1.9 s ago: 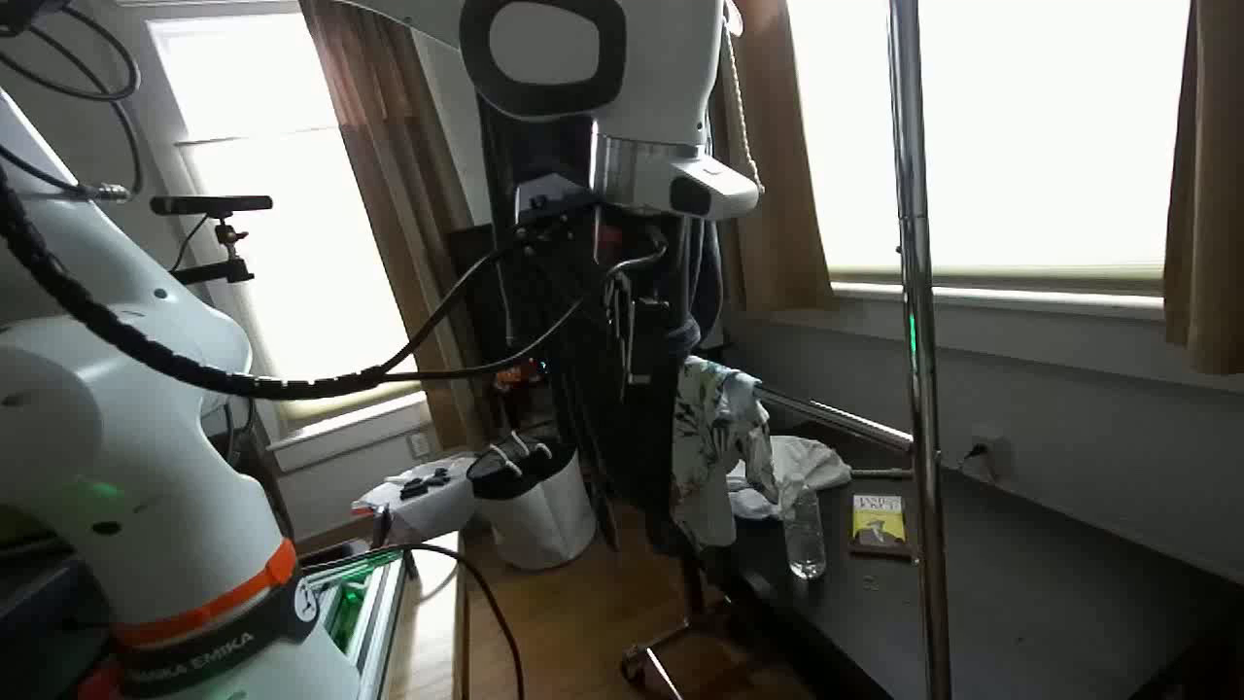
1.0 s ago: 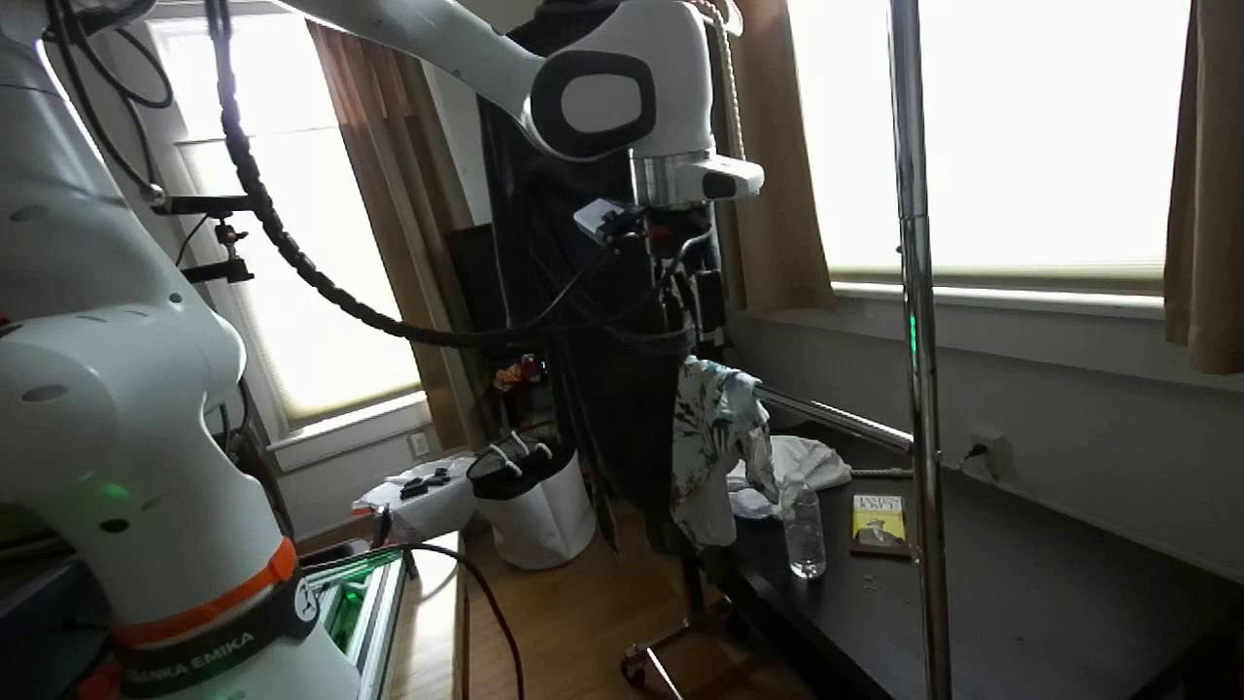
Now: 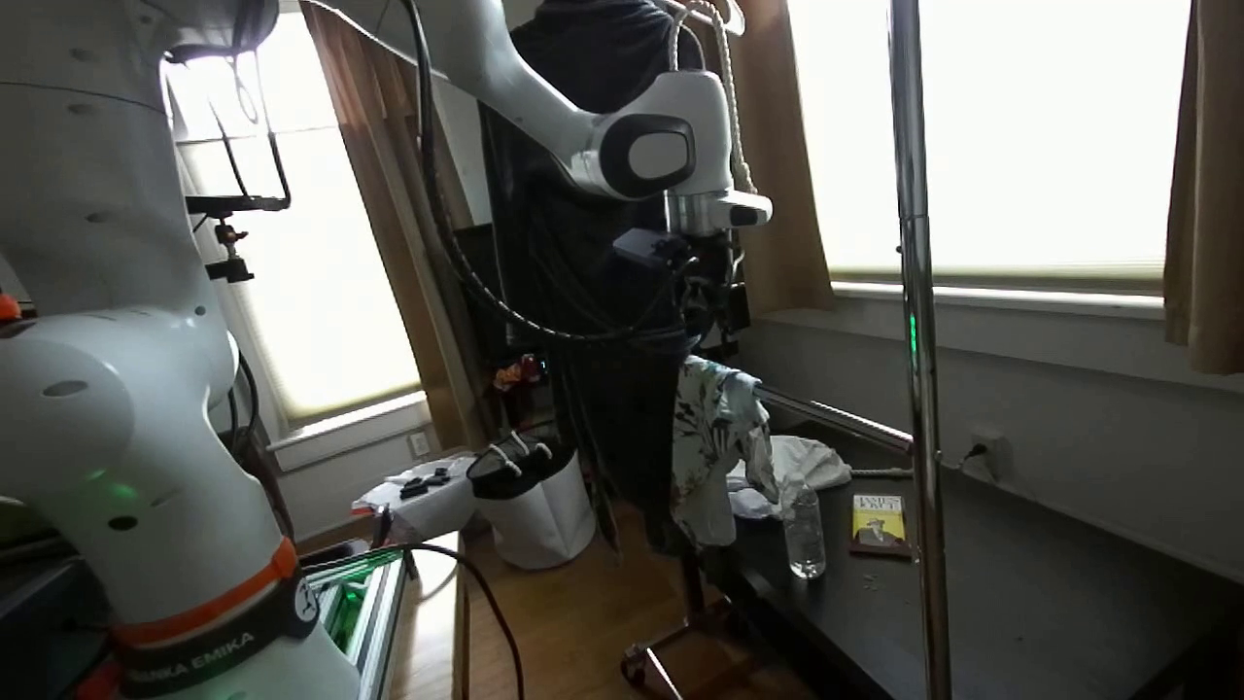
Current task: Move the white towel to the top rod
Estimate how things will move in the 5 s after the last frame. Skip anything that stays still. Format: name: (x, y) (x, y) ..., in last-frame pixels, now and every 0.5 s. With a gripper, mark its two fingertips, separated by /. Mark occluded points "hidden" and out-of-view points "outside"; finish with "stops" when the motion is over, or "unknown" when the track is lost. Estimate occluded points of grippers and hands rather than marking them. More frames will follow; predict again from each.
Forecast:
white floral towel: (717, 441) (717, 441) (717, 441) (717, 441) (717, 442) (719, 443) (731, 424) (752, 372) (778, 302) (803, 232) (785, 239)
gripper: (731, 355)/(696, 337) (732, 376)/(696, 359) (723, 388)/(689, 371) (726, 404)/(709, 396) (747, 406)/(728, 399) (742, 403)/(741, 403) (740, 363)/(739, 362) (749, 246)/(748, 246) (744, 210)/(743, 211) (774, 12)/(773, 14) outside

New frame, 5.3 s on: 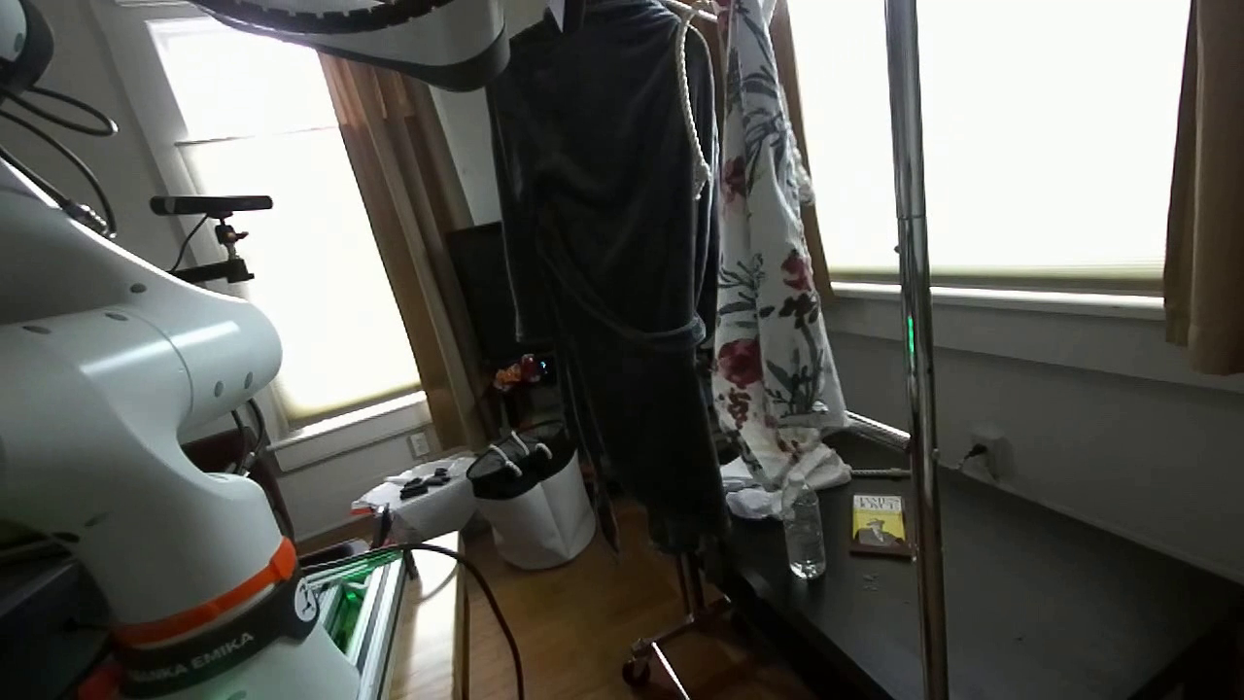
white floral towel: (770, 253) (728, 176) (724, 156) (708, 136) (682, 113) (656, 89) (683, 62) (745, 34) (728, 39) (750, 95) (795, 166)

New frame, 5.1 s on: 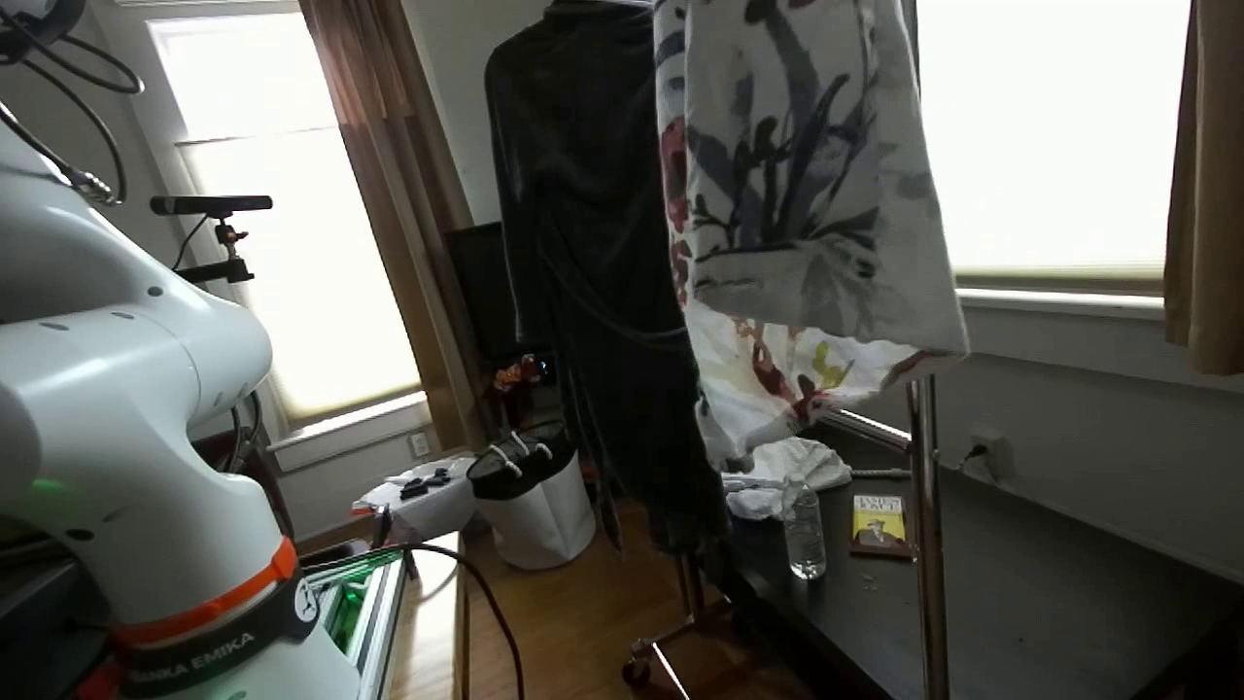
white floral towel: (801, 175) (950, 141) (1170, 121) (946, 98) (950, 57) (1030, 75) (1028, 92) (1064, 74) (1007, 62) (968, 62) (988, 54)

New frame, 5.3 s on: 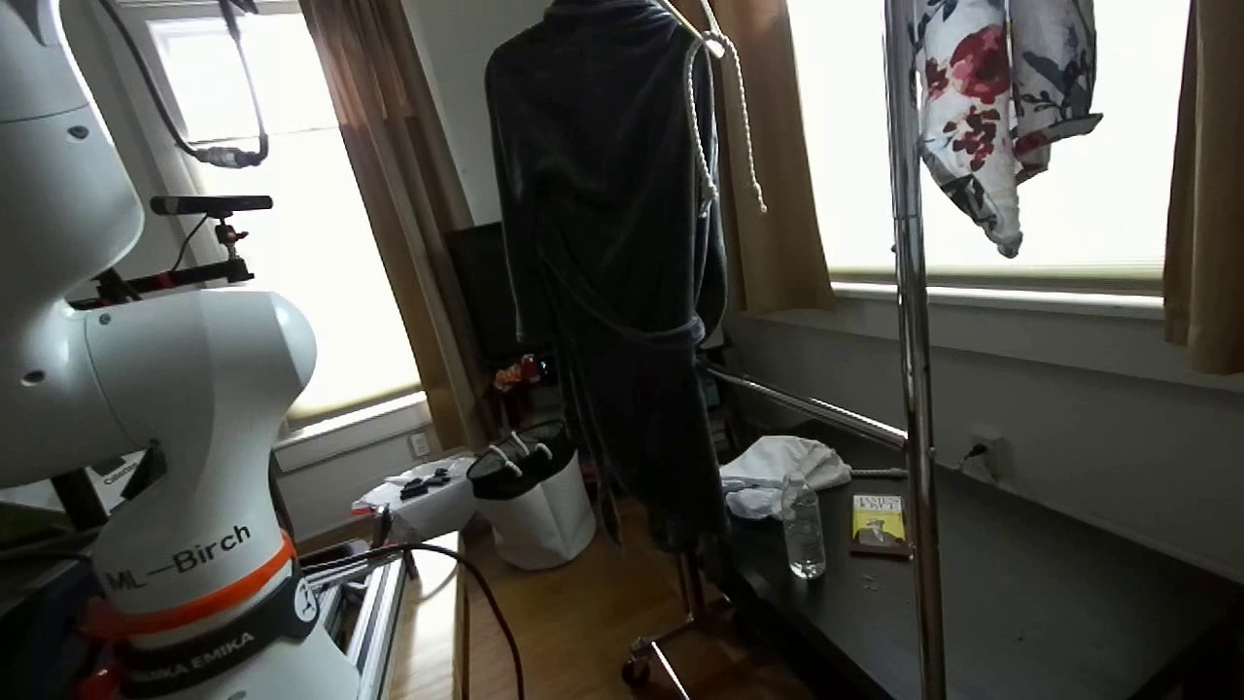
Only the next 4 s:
white floral towel: (999, 51) (1008, 27) (992, 34) (964, 55) (925, 43) (944, 14) (952, 0) hidden hidden

